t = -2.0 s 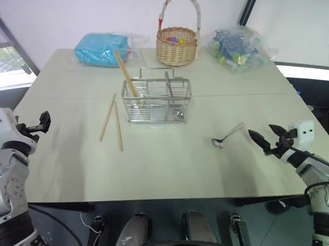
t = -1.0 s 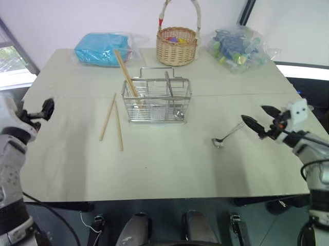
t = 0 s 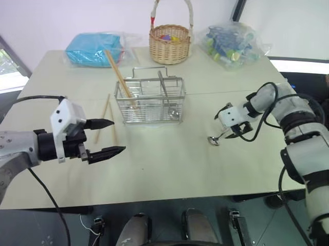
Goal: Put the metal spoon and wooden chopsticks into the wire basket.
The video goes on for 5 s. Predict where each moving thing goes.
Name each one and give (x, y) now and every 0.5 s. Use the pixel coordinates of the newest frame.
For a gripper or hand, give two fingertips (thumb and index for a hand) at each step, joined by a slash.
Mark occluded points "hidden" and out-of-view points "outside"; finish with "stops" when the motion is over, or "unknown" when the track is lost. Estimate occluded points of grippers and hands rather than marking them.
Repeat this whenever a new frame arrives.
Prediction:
metal spoon: (223, 134) (220, 133) (216, 133) (192, 92) (167, 42) (170, 84) (171, 93) (173, 93) (174, 93) stops
wooden chopstick: (102, 119) (102, 119) (102, 119) (103, 118) (102, 119) (101, 119) (102, 119) (103, 118) (104, 118) (104, 118) (85, 102)
left gripper: (126, 148)/(115, 122) (127, 142)/(114, 117) (126, 131)/(113, 108) (124, 124)/(110, 101) (123, 119)/(108, 96) (121, 114)/(105, 91) (114, 108)/(101, 93) (102, 106)/(97, 103) (103, 109)/(98, 110) (106, 114)/(97, 115) (87, 99)/(83, 100)
right gripper: (225, 138)/(214, 119) (220, 132)/(220, 130) (214, 135)/(214, 132) (189, 97)/(190, 95) (164, 51)/(166, 49) (163, 67)/(176, 59) (173, 83)/(185, 69) (180, 108)/(185, 87) (182, 118)/(185, 94) (183, 113)/(188, 92) (185, 116)/(190, 95)

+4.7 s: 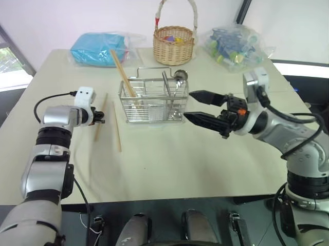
wooden chopstick: (101, 117) (74, 91) (45, 57) (72, 50) (98, 43) (124, 40) (134, 63) (138, 72) stops
left gripper: (103, 115)/(99, 115) (75, 89)/(72, 90) (48, 58)/(45, 59) (73, 44)/(70, 45) (98, 30)/(95, 30) (124, 26)/(121, 27) (137, 34)/(121, 37) (131, 62)/(114, 65) (113, 104)/(103, 105) (117, 110)/(108, 112) (107, 112)/(103, 112)
right gripper: (183, 114)/(189, 93) (186, 118)/(191, 97) (188, 120)/(193, 99) (188, 118)/(194, 97) (188, 116)/(195, 95) (187, 113)/(195, 93) (187, 112)/(196, 93) (186, 114)/(195, 94) (183, 118)/(191, 97) stops
human hand: outside outside outside outside outside outside outside outside (319, 95)/(322, 101) (306, 89)/(309, 95) (293, 83)/(296, 90)

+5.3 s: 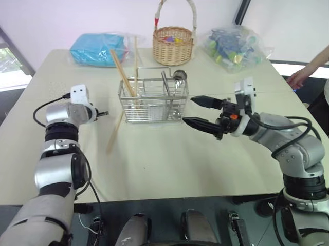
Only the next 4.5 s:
wooden chopstick: (117, 128) (117, 128) (117, 128) (118, 127) (117, 127) (84, 117) (59, 63) (79, 11) (121, 36) (136, 57)
left gripper: (97, 112)/(94, 112) (96, 108)/(91, 108) (122, 102)/(111, 100) (126, 114)/(115, 112) (122, 114)/(117, 113) (85, 104)/(82, 105) (56, 89)/(52, 90) outside (115, 16)/(109, 16) (137, 40)/(130, 40)
right gripper: (182, 119)/(190, 98) (182, 116)/(190, 96) (182, 116)/(191, 96) (183, 113)/(192, 94) (183, 115)/(192, 95) (184, 117)/(192, 97) (185, 117)/(193, 97) (187, 113)/(196, 93) (190, 108)/(200, 90) (190, 108)/(200, 90)
human hand: (287, 81)/(292, 89) (321, 98)/(324, 103) (326, 98)/(328, 104) (324, 98)/(326, 105) (325, 98)/(327, 105) (322, 97)/(325, 104) stops

